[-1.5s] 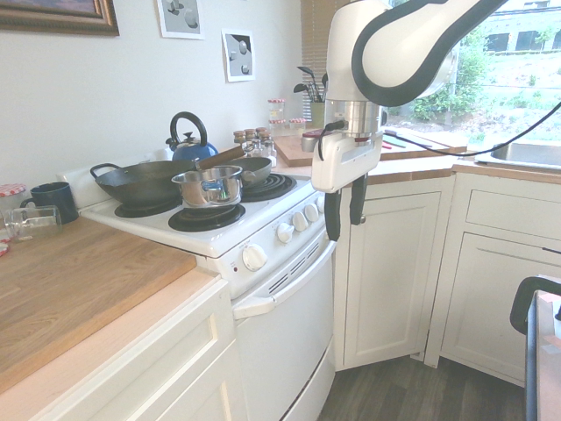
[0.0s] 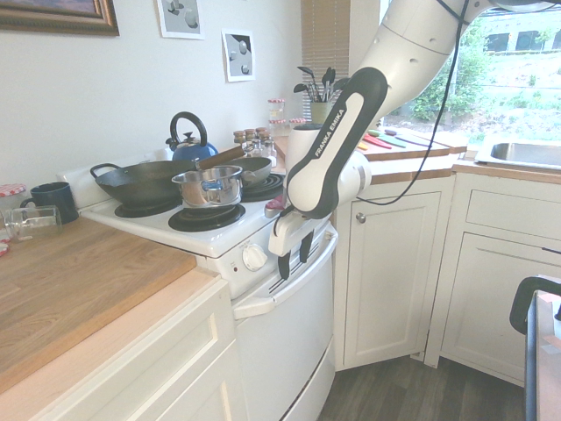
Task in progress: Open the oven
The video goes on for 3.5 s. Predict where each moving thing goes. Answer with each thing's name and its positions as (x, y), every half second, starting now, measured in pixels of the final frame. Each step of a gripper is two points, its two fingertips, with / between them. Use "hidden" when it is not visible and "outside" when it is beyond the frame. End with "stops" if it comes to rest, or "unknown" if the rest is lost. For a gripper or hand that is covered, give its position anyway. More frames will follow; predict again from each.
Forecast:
white oven door: (288, 326) (288, 326) (288, 326) (288, 326) (288, 326) (296, 341) (304, 356) (312, 370)
robot gripper: (285, 279)/(303, 262) (317, 285)/(323, 264) (326, 278)/(321, 255) (321, 299)/(315, 274) (307, 302)/(300, 275) (330, 321)/(322, 292) (352, 340)/(345, 310) (375, 359)/(367, 328)

